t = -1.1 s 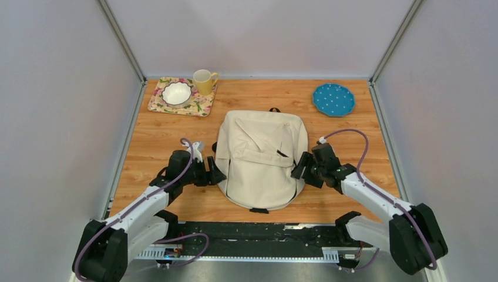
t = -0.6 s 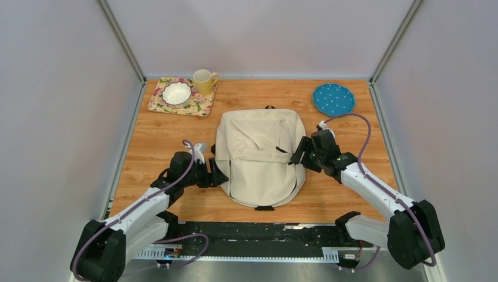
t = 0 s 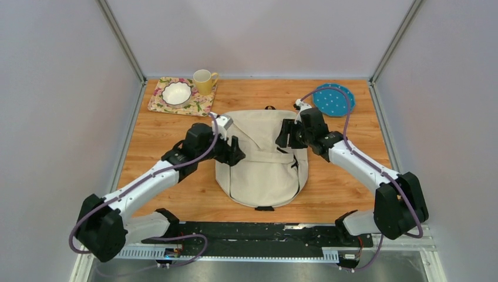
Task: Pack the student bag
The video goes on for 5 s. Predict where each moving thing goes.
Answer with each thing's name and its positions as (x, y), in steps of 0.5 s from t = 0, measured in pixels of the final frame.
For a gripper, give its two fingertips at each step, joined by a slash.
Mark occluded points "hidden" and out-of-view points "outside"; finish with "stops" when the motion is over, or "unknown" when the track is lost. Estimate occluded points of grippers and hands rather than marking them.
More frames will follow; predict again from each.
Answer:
robot's left gripper: (231, 148)/(245, 155) (263, 147)/(270, 162) (268, 153)/(272, 163) (271, 158)/(271, 158) (270, 158)/(270, 158) (270, 159)/(270, 159) (270, 159)/(270, 159) (270, 159)/(270, 159) (270, 159)/(270, 159) (270, 159)/(270, 159) (264, 154)/(269, 163)
robot's right gripper: (277, 141)/(289, 141) (276, 147)/(285, 146) (279, 150)/(283, 149) (287, 147)/(287, 147) (295, 148)/(295, 148) (289, 144)/(299, 147) (289, 150)/(291, 151) (293, 149)/(293, 150) (292, 149)/(297, 149) (294, 148)/(294, 148) (296, 143)/(304, 146)

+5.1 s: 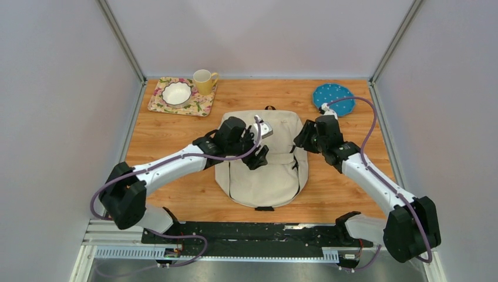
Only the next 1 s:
robot's left gripper: (259, 150)/(267, 162) (233, 145)/(244, 154) (197, 152)/(210, 150)
robot's right gripper: (295, 140)/(303, 142) (297, 153)/(305, 158) (319, 147)/(331, 153)

